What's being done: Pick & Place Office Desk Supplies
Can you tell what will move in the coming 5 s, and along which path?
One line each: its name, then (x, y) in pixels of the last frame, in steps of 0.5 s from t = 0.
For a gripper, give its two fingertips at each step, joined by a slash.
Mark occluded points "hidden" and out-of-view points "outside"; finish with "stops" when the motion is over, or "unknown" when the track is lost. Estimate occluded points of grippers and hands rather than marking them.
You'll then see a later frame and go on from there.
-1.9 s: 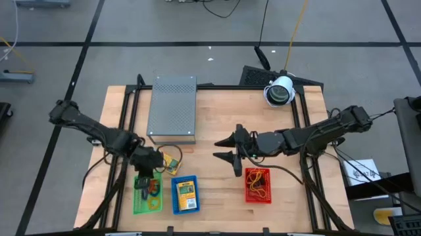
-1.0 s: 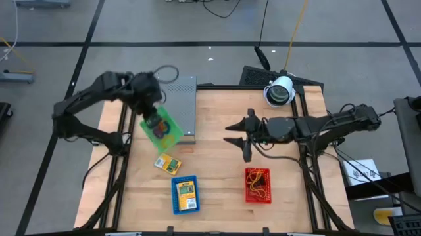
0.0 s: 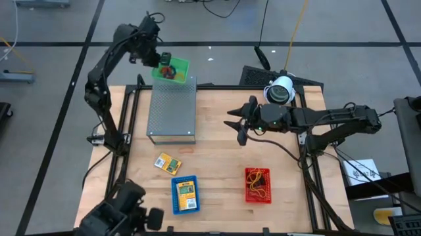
green basket with coloured rings: (171, 69) (172, 73) (173, 76) (172, 79) (173, 80) stops
robot's left gripper: (158, 67)/(158, 67) (168, 73)/(168, 73) (159, 76)/(159, 76) (159, 76)/(159, 76) (159, 76)/(160, 76) (158, 76)/(161, 76) (160, 77)/(163, 77) (159, 76)/(162, 77) (158, 75)/(161, 75) (158, 74)/(161, 74) (157, 91)/(160, 93)

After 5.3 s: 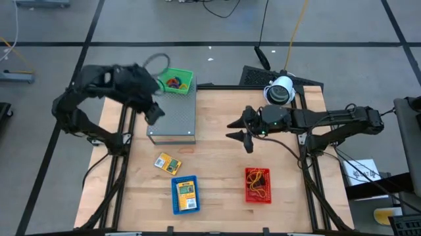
blue plastic basket: (185, 195) (185, 195) (185, 195) (185, 195) (185, 195) (191, 194) (197, 193) stops
robot's left gripper: (163, 111)/(165, 113) (166, 157)/(167, 161) (155, 190)/(157, 194) (157, 208)/(158, 211) (166, 195)/(168, 197) (182, 187)/(184, 189) (188, 179)/(190, 181) (187, 177)/(189, 179) (193, 174)/(195, 175) (194, 172)/(196, 173) (199, 177)/(201, 178)
robot's right gripper: (226, 133)/(227, 126) (232, 150)/(232, 142) (234, 158)/(235, 150) (233, 167)/(232, 160) (234, 171)/(233, 164) (234, 171)/(233, 163) (234, 171)/(233, 163) (238, 164)/(237, 154) (256, 142)/(255, 134) (262, 140)/(261, 132) (257, 146)/(256, 138)

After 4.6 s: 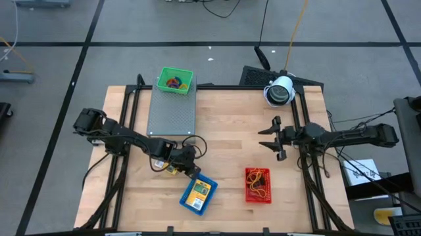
robot's left gripper: (195, 171)/(197, 173) (200, 177)/(202, 178) (180, 157)/(182, 160) (176, 161)/(179, 163) (173, 162)/(181, 167) (173, 165)/(182, 170) (171, 164)/(180, 169) (171, 163)/(180, 169) (173, 164)/(178, 167) (175, 166)/(175, 166) (175, 167)/(175, 167)

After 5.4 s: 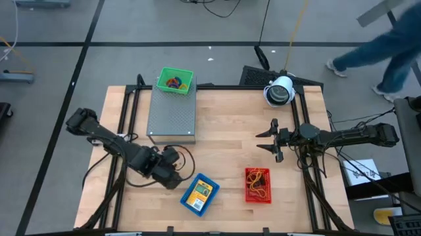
flat yellow package: (167, 167) (178, 172) (194, 175) (204, 178) (203, 181) (202, 184) (201, 190) (200, 194) stops
robot's left gripper: (173, 168)/(173, 168) (183, 170)/(183, 170) (197, 172)/(197, 172) (203, 177)/(203, 177) (200, 186)/(200, 186) (198, 194)/(198, 194) (197, 199)/(196, 201) (199, 192)/(196, 204) (198, 176)/(200, 186) (195, 160)/(199, 168) (186, 148)/(193, 151)

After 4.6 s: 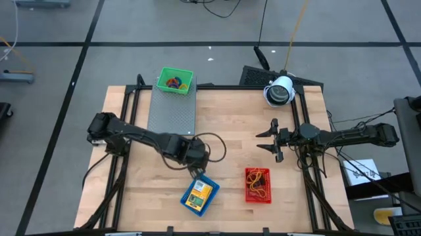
robot's left gripper: (192, 157)/(197, 164) (186, 149)/(194, 152) (191, 151)/(192, 151) (186, 153)/(186, 153) (186, 155)/(186, 155) (187, 153)/(187, 154) (188, 151)/(189, 151) (189, 150)/(189, 150) (188, 154)/(189, 154) (182, 167)/(182, 167) (185, 160)/(186, 161)

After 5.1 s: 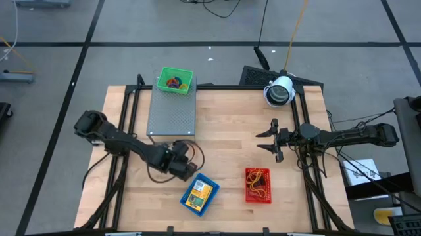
robot's left gripper: (186, 157)/(187, 158) (199, 159)/(202, 162) (199, 161)/(202, 166) (201, 162)/(202, 167) (193, 155)/(196, 159) (200, 158)/(204, 160) (201, 159)/(202, 162) (196, 151)/(194, 158) (196, 151)/(194, 159) (201, 163)/(198, 171) (199, 157)/(197, 164)

